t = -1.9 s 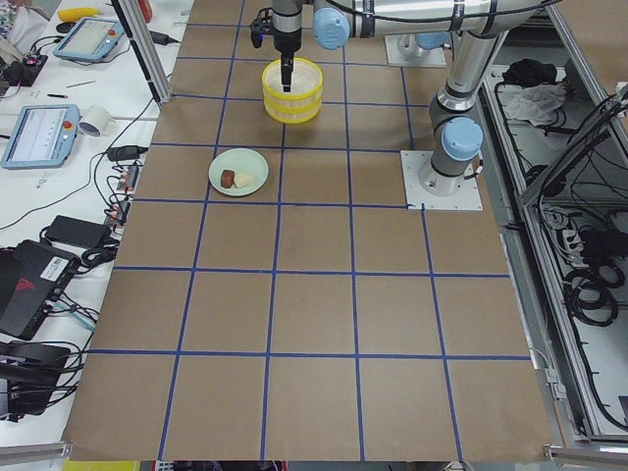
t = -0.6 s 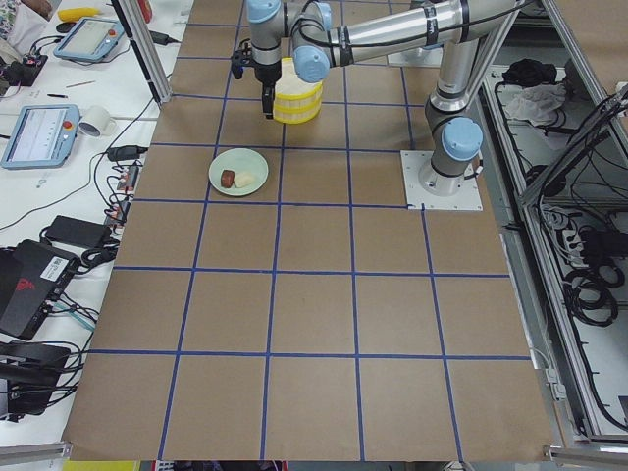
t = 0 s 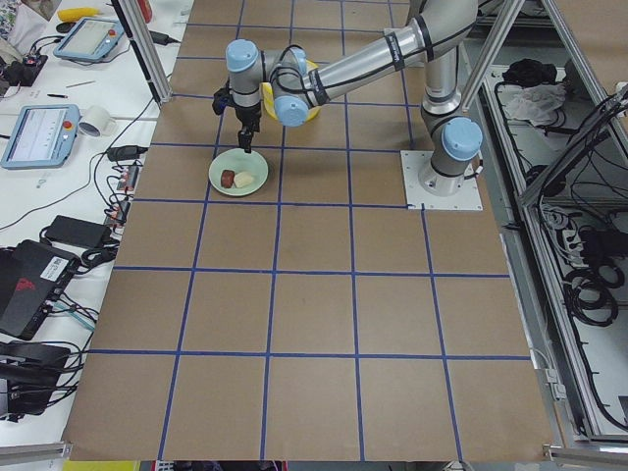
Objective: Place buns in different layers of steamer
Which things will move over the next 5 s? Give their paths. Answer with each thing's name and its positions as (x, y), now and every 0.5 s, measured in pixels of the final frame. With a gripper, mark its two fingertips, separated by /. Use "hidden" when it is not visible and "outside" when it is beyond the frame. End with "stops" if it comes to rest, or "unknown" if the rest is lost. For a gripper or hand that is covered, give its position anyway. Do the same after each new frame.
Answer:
white bun: (244, 180) (244, 180) (244, 180) (244, 180) (244, 179) (244, 175) (244, 170) (245, 159) (251, 137) (255, 119) (259, 110)
robot's left gripper: (249, 153)/(256, 133) (240, 171)/(254, 153) (234, 181)/(250, 164) (231, 186)/(247, 169) (233, 187)/(246, 172) (237, 183)/(243, 177) (239, 176)/(240, 174) (243, 162)/(244, 159) (248, 137)/(249, 135) (252, 114)/(253, 112) (256, 105)/(257, 103)
robot's right gripper: outside outside outside outside outside outside outside (284, 14)/(288, 1) (280, 44)/(285, 31) (284, 62)/(289, 50) (287, 67)/(291, 55)

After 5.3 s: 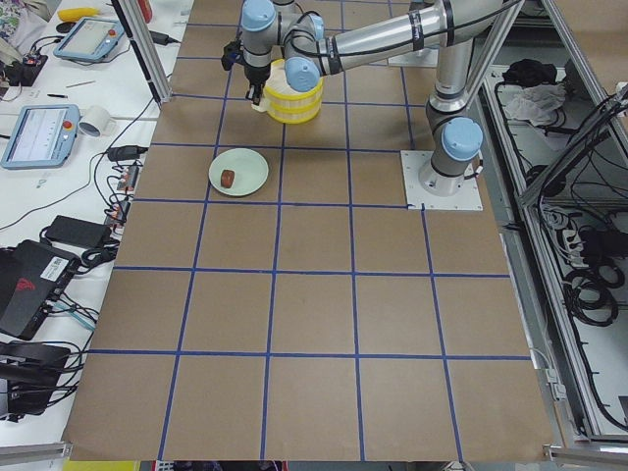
white bun: (261, 105) (260, 103) (260, 101) (259, 100) (260, 99) (261, 98) (265, 91) (270, 87) (275, 93) (279, 100) hidden
yellow steamer layer with white liner: (292, 83) (292, 74) (291, 65) (293, 52) (304, 32) (315, 12) (319, 5) stops
robot's left gripper: (257, 105)/(258, 103) (257, 104)/(257, 102) (256, 103)/(257, 101) (255, 101)/(256, 99) (254, 101)/(255, 99) (256, 100)/(257, 98) (261, 92)/(261, 91) (267, 86)/(268, 84) (271, 87)/(272, 86) (279, 97)/(280, 93) (277, 98)/(279, 78)
robot's right gripper: (288, 67)/(292, 58) (290, 64)/(291, 62) (290, 58)/(291, 57) (292, 29)/(293, 28) outside outside stops

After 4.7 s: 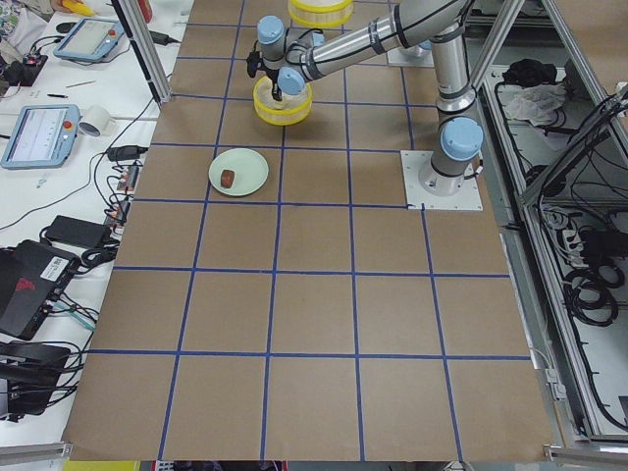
brown bun: (228, 179) (228, 179) (228, 179) (228, 179) (228, 179) (228, 179) (228, 179) (228, 179) (228, 179) (228, 179) (231, 166)
yellow steamer layer with white liner: (320, 5) (320, 5) (320, 6) (318, 7) (311, 11) (304, 15) (292, 41) (289, 58) (285, 75) (282, 79) (280, 81)
robot's left gripper: (279, 101)/(281, 89) (274, 94)/(276, 73) (257, 105)/(261, 84) (248, 124)/(255, 103) (241, 145)/(247, 124) (235, 164)/(242, 143) (235, 176)/(247, 158) (227, 181)/(238, 164) (224, 182)/(233, 164) (226, 184)/(234, 168) (228, 176)/(230, 172)
robot's right gripper: outside outside outside outside outside outside (293, 24)/(293, 22) (287, 50)/(287, 48) (285, 58)/(285, 56) stops

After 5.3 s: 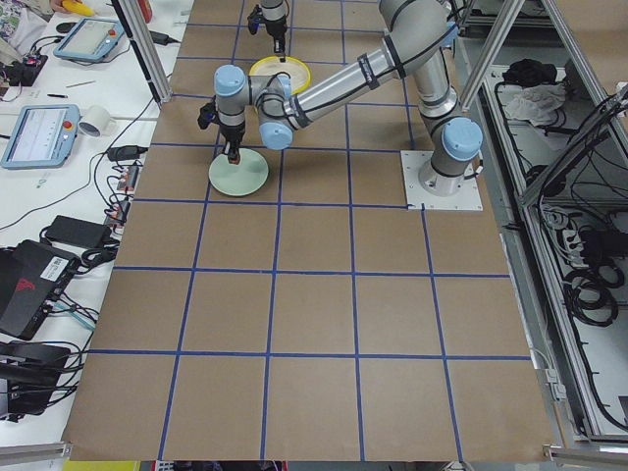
brown bun: (234, 157) (239, 146) (244, 135) (248, 127) (248, 127) (249, 124) (260, 103) (274, 77) (283, 70) (289, 78) (294, 86)
robot's left gripper: (234, 160)/(236, 155) (244, 130)/(246, 128) (247, 129)/(249, 126) (248, 129)/(250, 126) (249, 129)/(250, 127) (249, 129)/(250, 126) (256, 104)/(257, 101) (275, 74)/(275, 71) (283, 69)/(284, 65) (281, 77)/(286, 61) (282, 79)/(287, 60)
robot's right gripper: (283, 62)/(283, 61) (284, 64)/(284, 62) (285, 64)/(285, 62) (285, 64)/(285, 62) (285, 64)/(285, 63) (284, 67)/(286, 58) (281, 51)/(284, 35) outside outside stops

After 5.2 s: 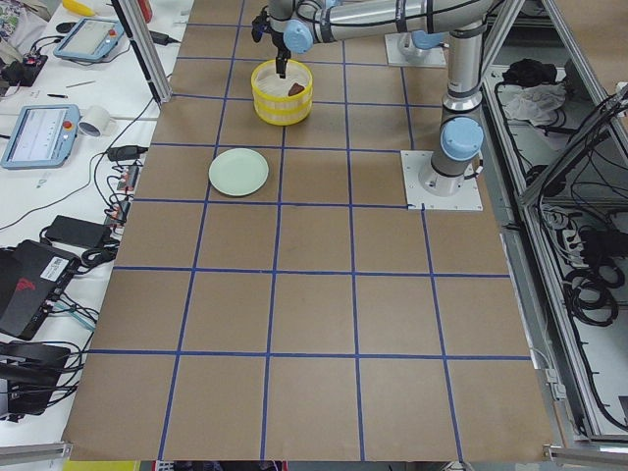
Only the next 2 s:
robot's left gripper: (283, 79)/(287, 60) (274, 87)/(279, 67) (286, 86)/(292, 67) (297, 90)/(303, 74) (299, 89)/(304, 72)

